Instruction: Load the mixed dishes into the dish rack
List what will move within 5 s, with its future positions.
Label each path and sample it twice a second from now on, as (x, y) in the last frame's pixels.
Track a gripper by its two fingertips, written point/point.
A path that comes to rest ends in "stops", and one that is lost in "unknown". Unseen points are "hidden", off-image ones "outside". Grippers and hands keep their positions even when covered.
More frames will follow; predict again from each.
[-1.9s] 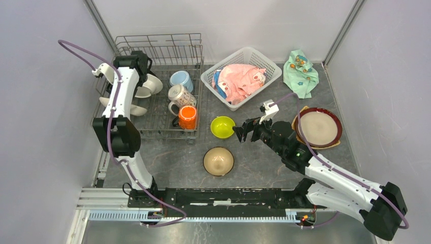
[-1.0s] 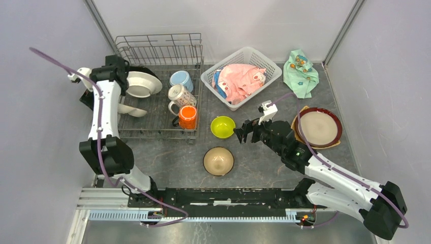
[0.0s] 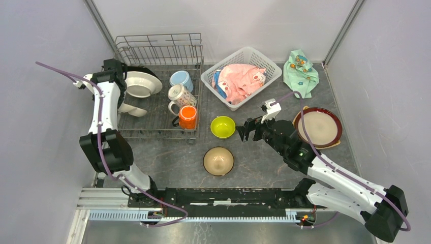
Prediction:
left gripper: (105, 105)/(110, 98) (120, 106)/(126, 100) (120, 101)/(127, 95) (114, 108)/(121, 102) (114, 110)/(120, 103) (112, 112)/(120, 104) (111, 112)/(117, 103) (110, 113)/(115, 104) (106, 109)/(110, 101) (108, 111)/(112, 102) (111, 113)/(114, 103)

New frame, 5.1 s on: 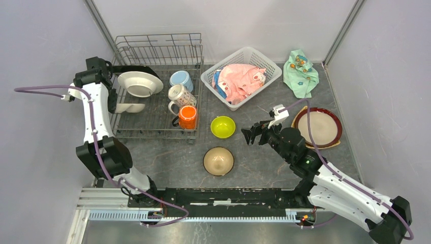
white shallow dish: (123, 107) (126, 106) (129, 101) (129, 101) (129, 101) (129, 100) (129, 99) (130, 97) stops
left gripper: (112, 113)/(115, 104) (118, 110)/(123, 102) (121, 104)/(125, 96) (121, 105)/(125, 97) (120, 105)/(125, 97) (120, 104)/(125, 96) (121, 103)/(126, 95) (122, 97)/(128, 90) stops
right gripper: (241, 129)/(248, 145) (241, 130)/(248, 145) (241, 130)/(248, 145) (234, 123)/(239, 136) (215, 120)/(220, 131) (196, 117)/(200, 126) (194, 117)/(198, 126) stops

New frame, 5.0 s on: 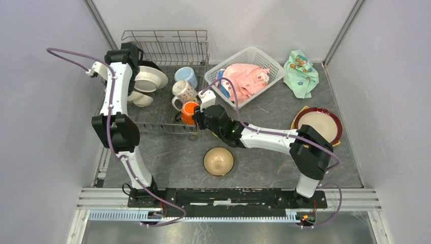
white shallow dish: (131, 95) (131, 95) (131, 95) (131, 95) (133, 95) (136, 94) (130, 77) (136, 58) (139, 61) (133, 69) (129, 72)
left gripper: (124, 96)/(131, 90) (128, 97)/(133, 90) (129, 97)/(134, 90) (130, 96)/(136, 90) (132, 95)/(138, 89) (136, 94)/(142, 88) (129, 80)/(136, 73) (129, 62)/(135, 54) (130, 64)/(136, 56) (124, 70)/(130, 63) (121, 74)/(128, 66)

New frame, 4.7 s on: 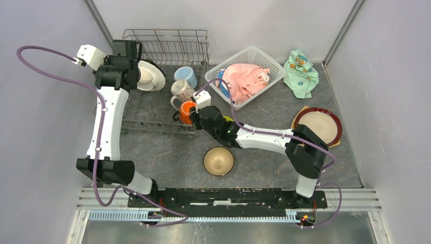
white shallow dish: (129, 73) (128, 71) (132, 82) (132, 86) (131, 88) (128, 88) (130, 89) stops
left gripper: (120, 73)/(127, 66) (122, 74)/(129, 67) (128, 83)/(135, 77) (129, 87)/(135, 80) (128, 90)/(135, 83) (126, 90)/(133, 83) (127, 89)/(134, 82) (128, 89)/(134, 82) (128, 89)/(134, 83) (122, 89)/(129, 82) (116, 89)/(123, 82)

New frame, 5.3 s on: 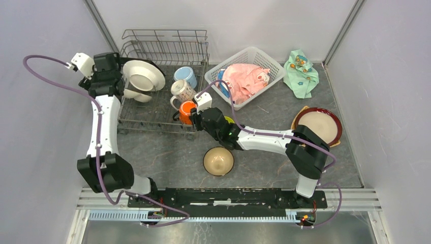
left gripper: (111, 90)/(119, 82) (119, 93)/(128, 85) (121, 95)/(129, 85) (120, 95)/(128, 86) (120, 95)/(128, 85) (128, 93)/(138, 80) (131, 92)/(141, 78) (128, 92)/(140, 78) (125, 92)/(138, 79) (124, 93)/(137, 81) (125, 96)/(137, 83)

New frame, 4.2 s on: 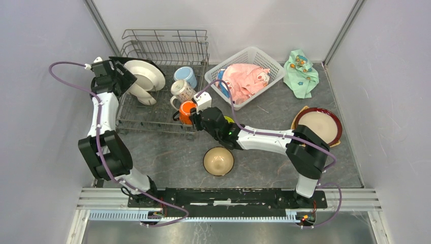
white shallow dish: (137, 91) (137, 91) (136, 92) (133, 92) (131, 93) (129, 91) (129, 90) (128, 92) (128, 95) stops
left gripper: (124, 92)/(137, 80) (125, 94)/(137, 82) (124, 96)/(135, 84) (121, 94)/(131, 82) (117, 94)/(126, 82) (114, 93)/(123, 81) (113, 91)/(122, 79) (111, 94)/(119, 81) (112, 98)/(120, 84) (118, 98)/(124, 84) (117, 96)/(123, 82)

